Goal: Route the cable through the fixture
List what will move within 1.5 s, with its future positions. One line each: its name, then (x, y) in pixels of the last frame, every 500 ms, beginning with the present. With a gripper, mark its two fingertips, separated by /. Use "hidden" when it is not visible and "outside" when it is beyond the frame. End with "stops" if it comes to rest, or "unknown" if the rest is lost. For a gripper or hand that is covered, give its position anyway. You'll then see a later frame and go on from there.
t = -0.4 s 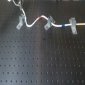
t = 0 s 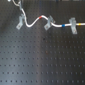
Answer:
robot gripper: (21, 10)/(22, 9) (20, 10)/(22, 9) (20, 11)/(22, 10) (20, 11)/(21, 10)

